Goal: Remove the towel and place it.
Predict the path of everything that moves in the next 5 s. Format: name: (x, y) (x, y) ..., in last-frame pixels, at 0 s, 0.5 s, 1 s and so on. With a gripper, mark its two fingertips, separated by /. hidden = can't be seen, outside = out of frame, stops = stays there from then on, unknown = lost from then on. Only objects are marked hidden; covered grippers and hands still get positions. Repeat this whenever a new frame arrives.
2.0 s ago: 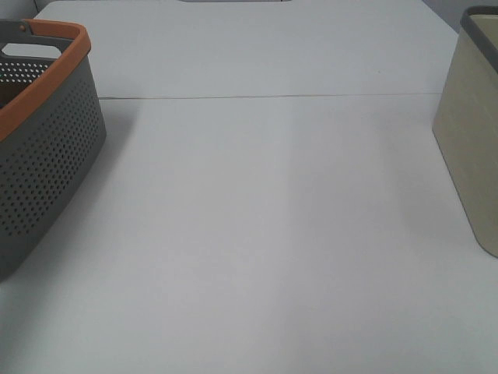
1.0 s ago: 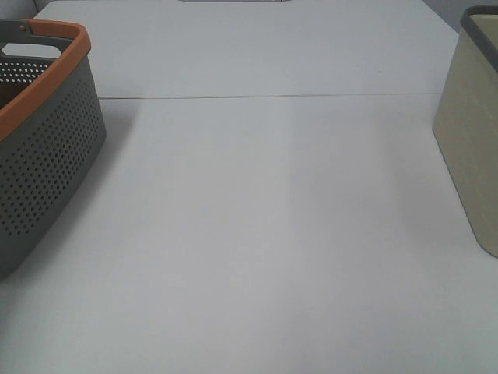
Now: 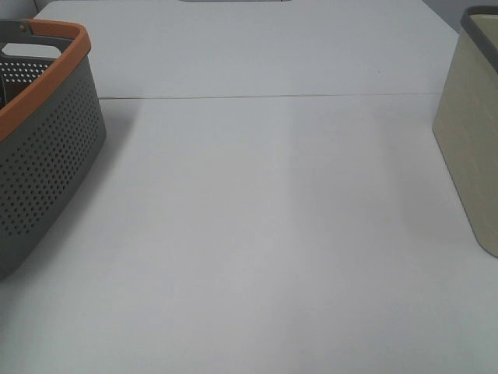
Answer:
dark gray towel: hidden hidden hidden hidden hidden hidden hidden (136, 27) (205, 43) (274, 59) (262, 69)
right gripper: outside outside outside outside outside outside outside (468, 105)/(471, 95) (423, 81)/(425, 69) (377, 56)/(380, 43) (304, 45)/(306, 32)

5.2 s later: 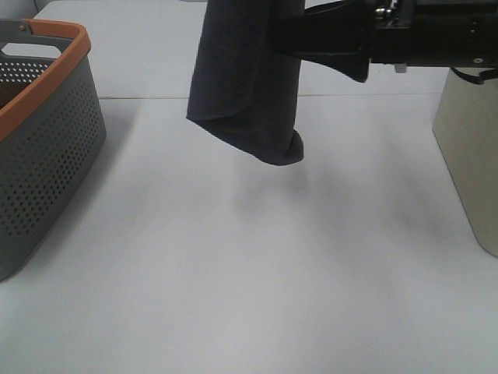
dark gray towel: (249, 72) (280, 78) (235, 87) (220, 100) (269, 88) (277, 86) (278, 87) (284, 91) (306, 97) (329, 104) (313, 82)
right gripper: (272, 42)/(274, 30) (210, 48)/(208, 36) (165, 81)/(162, 66) (117, 128)/(109, 111) (193, 173)/(184, 159) (223, 157)/(216, 144) (246, 133)/(240, 120) (275, 105)/(269, 92) (336, 133)/(328, 117) (404, 105)/(397, 93) outside

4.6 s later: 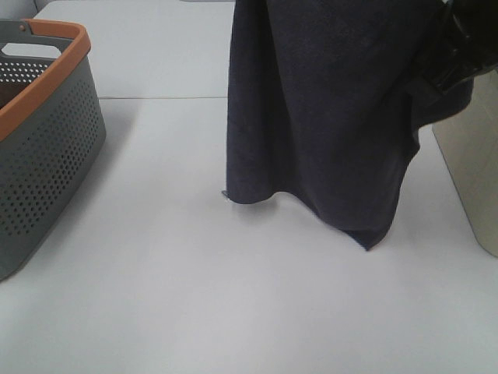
dark gray towel: (333, 105) (308, 76) (278, 54) (250, 67) (247, 106) (246, 132) (252, 157) (253, 191) (253, 222) (249, 244) (247, 248)
left gripper: outside outside outside outside (192, 77)/(198, 79) (186, 97)/(192, 99) (158, 144)/(165, 146) (138, 216)/(145, 220) (129, 264)/(136, 268) (115, 266)/(149, 292) (117, 220)/(176, 247)
right gripper: (418, 97)/(411, 87) outside outside (309, 54)/(306, 49) (285, 119)/(290, 118) (291, 159)/(298, 159) (328, 183)/(336, 183) (361, 223)/(368, 223) (364, 262)/(372, 261) (359, 288)/(390, 261) (334, 179)/(388, 159)

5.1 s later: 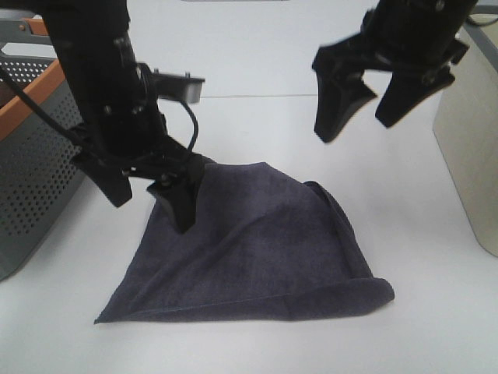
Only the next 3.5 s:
left gripper: (119, 206)/(184, 231) (45, 75)/(119, 87) outside outside outside outside outside outside

